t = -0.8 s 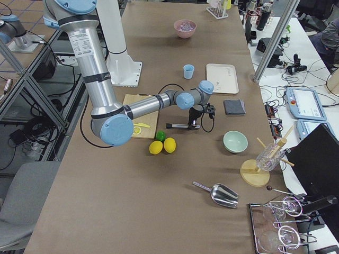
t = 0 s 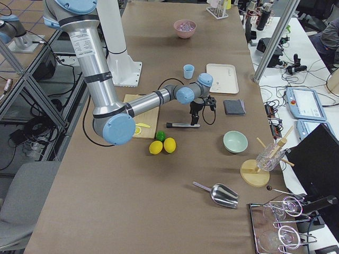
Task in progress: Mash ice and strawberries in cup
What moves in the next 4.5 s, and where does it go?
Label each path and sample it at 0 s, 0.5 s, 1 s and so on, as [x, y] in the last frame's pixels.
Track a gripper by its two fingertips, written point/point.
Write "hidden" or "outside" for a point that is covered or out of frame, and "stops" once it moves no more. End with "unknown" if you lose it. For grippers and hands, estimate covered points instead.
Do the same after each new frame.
robot's right gripper: [191, 115]/[192, 125] [198, 115]/[199, 127] [188, 138]/[189, 153] [163, 161]/[163, 179] [156, 165]/[154, 184] [154, 167]/[152, 186] [152, 173]/[148, 193] [154, 174]/[151, 193] [155, 171]/[152, 191] [157, 168]/[155, 187]

